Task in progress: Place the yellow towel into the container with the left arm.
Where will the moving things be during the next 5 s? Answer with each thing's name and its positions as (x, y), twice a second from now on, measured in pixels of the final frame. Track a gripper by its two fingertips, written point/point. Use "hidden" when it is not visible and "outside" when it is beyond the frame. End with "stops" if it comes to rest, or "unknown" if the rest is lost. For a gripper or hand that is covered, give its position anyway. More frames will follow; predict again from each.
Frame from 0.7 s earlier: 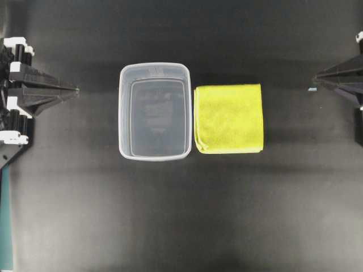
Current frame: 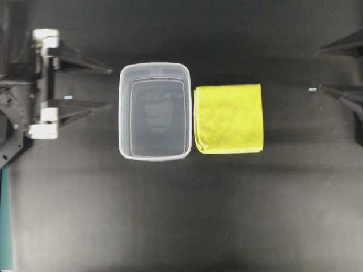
yellow towel: (229, 119) (229, 119) (229, 119) (229, 119) (232, 119) (211, 103) (173, 103) (159, 110) (159, 115) (158, 118) (158, 118)
robot's left gripper: (108, 66)/(108, 107) (183, 65)/(186, 109) (238, 81)/(237, 119) (234, 99)/(232, 134) (237, 120)/(236, 127) (231, 84)/(231, 91) (167, 91)/(166, 98) (157, 101)/(157, 107) (159, 93)/(158, 117) (160, 66)/(159, 109) unknown
robot's right gripper: (325, 91)/(321, 45) (345, 87)/(343, 36) outside/(360, 29) outside/(362, 29) outside/(362, 29) outside/(362, 30) outside outside outside/(361, 31) outside unknown

